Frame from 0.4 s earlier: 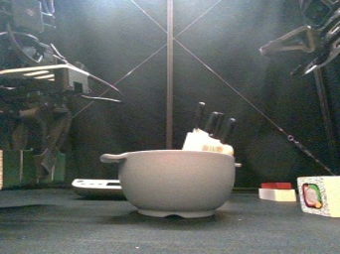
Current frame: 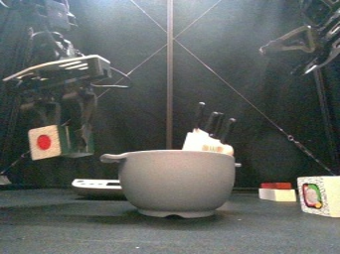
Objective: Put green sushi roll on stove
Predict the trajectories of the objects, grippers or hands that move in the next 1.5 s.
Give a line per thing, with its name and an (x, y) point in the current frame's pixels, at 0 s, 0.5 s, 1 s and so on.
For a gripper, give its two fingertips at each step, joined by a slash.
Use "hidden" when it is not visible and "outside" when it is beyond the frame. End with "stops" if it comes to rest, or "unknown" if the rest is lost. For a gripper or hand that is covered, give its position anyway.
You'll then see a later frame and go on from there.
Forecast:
green sushi roll: (61, 141) (91, 136) (115, 158) (117, 164)
left gripper: (81, 153)/(52, 151) (107, 144)/(86, 143) (127, 162)/(110, 164) (130, 168)/(113, 169)

